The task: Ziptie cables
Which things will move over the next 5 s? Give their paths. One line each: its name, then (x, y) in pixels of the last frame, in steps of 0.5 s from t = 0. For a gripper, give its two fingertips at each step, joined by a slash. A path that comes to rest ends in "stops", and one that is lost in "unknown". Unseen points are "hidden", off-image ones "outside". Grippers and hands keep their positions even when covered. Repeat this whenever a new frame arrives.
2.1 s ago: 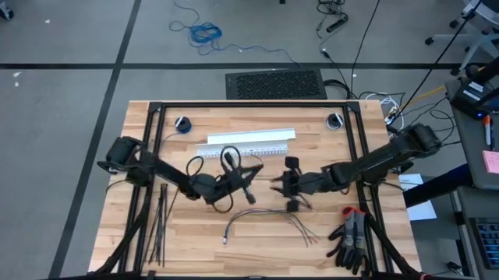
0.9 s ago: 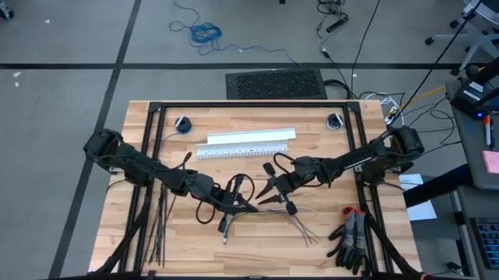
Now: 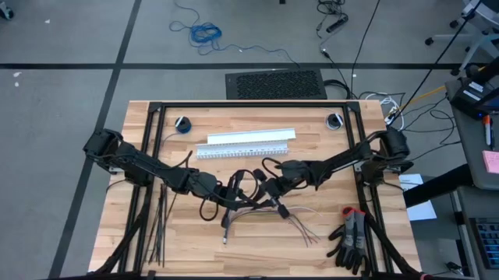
black zip tie: (251, 201) (249, 194) (247, 189) (244, 181) (246, 182) (248, 183) (249, 180) (251, 176) (252, 171) (253, 170) (260, 171)
robot's left gripper: (259, 205)/(259, 205) (258, 194)/(258, 196) (257, 193)/(257, 194) (232, 193)/(232, 194) (235, 180)/(237, 185) (242, 175)/(244, 182) (246, 176)/(247, 183) (245, 168)/(247, 174) (245, 162)/(247, 168) (250, 163)/(250, 163) (245, 162)/(245, 162)
robot's right gripper: (251, 209)/(249, 206) (247, 197)/(247, 197) (247, 194)/(247, 194) (243, 183)/(243, 183) (242, 185)/(242, 185) (242, 184)/(242, 184) (242, 180)/(242, 180) (242, 175)/(242, 175) (242, 169)/(242, 169) (243, 168)/(243, 168) (245, 173)/(245, 172)

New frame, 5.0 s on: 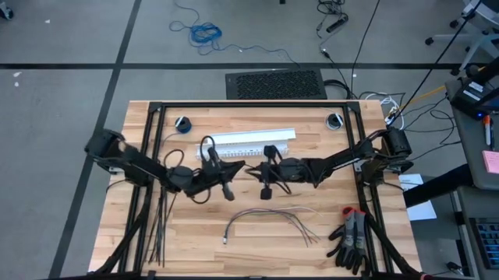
black zip tie: (260, 171) (245, 184) (254, 200) (243, 198) (238, 202) (235, 207) (234, 211) (237, 215) (243, 218) (249, 219) (250, 220)
robot's left gripper: (245, 162)/(245, 162) (231, 172)/(231, 172) (240, 182)/(240, 182) (230, 178)/(230, 178) (227, 174)/(227, 174) (238, 183)/(238, 183) (234, 181)/(234, 181) (234, 190)/(234, 190) (234, 188)/(234, 188) (236, 192)/(236, 192) (236, 195)/(236, 195)
robot's right gripper: (245, 173)/(245, 172) (267, 198)/(265, 191) (278, 161)/(281, 154) (278, 160)/(281, 154) (277, 160)/(280, 154) (277, 163)/(280, 157) (276, 178)/(276, 171) (270, 206)/(268, 199) (264, 217)/(260, 211) (266, 227)/(263, 221) (271, 242)/(267, 236)

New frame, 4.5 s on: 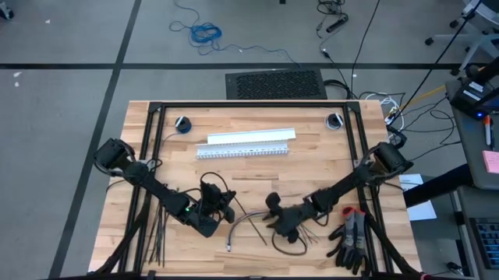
robot's left gripper: (236, 192)/(236, 192) (236, 195)/(236, 195) (236, 195)/(236, 195) (236, 195)/(236, 195) (237, 195)/(237, 195) (237, 195)/(237, 195) (239, 198)/(239, 198) (242, 204)/(242, 204) (246, 208)/(246, 208) (247, 203)/(247, 203) (247, 203)/(247, 203)
robot's right gripper: (266, 227)/(263, 221) (271, 242)/(267, 236) (270, 241)/(267, 235) (266, 240)/(262, 233) (259, 241)/(256, 235) (256, 240)/(254, 236) (253, 237)/(253, 237) (246, 227)/(246, 227) (244, 221)/(244, 221) stops

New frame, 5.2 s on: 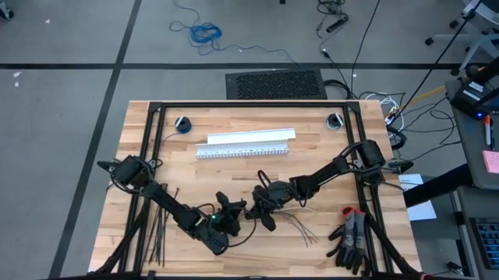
robot's right gripper: (245, 217)/(245, 217) (246, 219)/(246, 219) (245, 218)/(245, 218) (243, 213)/(243, 213) (241, 210)/(241, 210) (243, 219)/(242, 216) (242, 213)/(241, 208) (243, 212)/(243, 207) (241, 206)/(240, 201) stops

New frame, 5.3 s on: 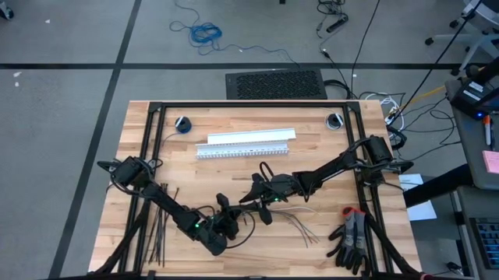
robot's left gripper: (246, 206)/(246, 206) (247, 206)/(247, 206) (247, 206)/(247, 206) (247, 207)/(247, 207) (247, 209)/(247, 209) (246, 211)/(246, 211) (246, 213)/(247, 218) (243, 216)/(245, 225) (241, 211)/(245, 218) (244, 211)/(248, 216) (245, 213)/(249, 218)
robot's right gripper: (240, 207)/(239, 202) (240, 208)/(240, 202) (241, 206)/(241, 206) (238, 200)/(238, 200) (236, 195)/(236, 195) (238, 189)/(238, 189) (240, 196)/(240, 196) (240, 193)/(240, 193) stops

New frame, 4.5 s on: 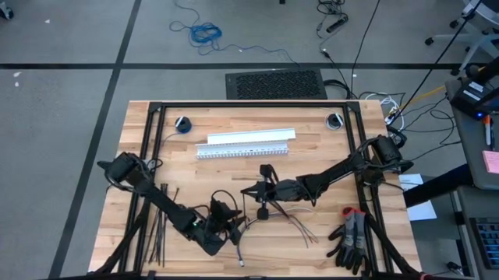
black zip tie: (245, 212) (244, 210) (244, 209) (244, 207) (244, 203) (244, 199) (245, 201) (257, 197) (259, 191) (257, 187) (256, 187)
multicolored cable bundle: (272, 219) (272, 219) (272, 219) (270, 219) (267, 219) (264, 224) (262, 227) (261, 228) (261, 226) (260, 224) (259, 222)
robot's left gripper: (243, 211)/(247, 216) (245, 213)/(249, 218) (244, 212)/(247, 216) (245, 214)/(246, 214) (244, 217)/(245, 218) (239, 219)/(240, 219) (238, 221)/(238, 221) (238, 219)/(238, 220) (240, 213)/(240, 214) (240, 212)/(240, 212) (237, 210)/(237, 211)
robot's right gripper: (241, 191)/(241, 191) (242, 190)/(242, 190) (242, 190)/(242, 190) (242, 187)/(242, 187) (243, 178)/(243, 178) (249, 169)/(249, 169) (251, 161)/(251, 161) (258, 213)/(257, 208) (248, 226)/(247, 217) (244, 220)/(245, 213) (248, 218)/(248, 218)

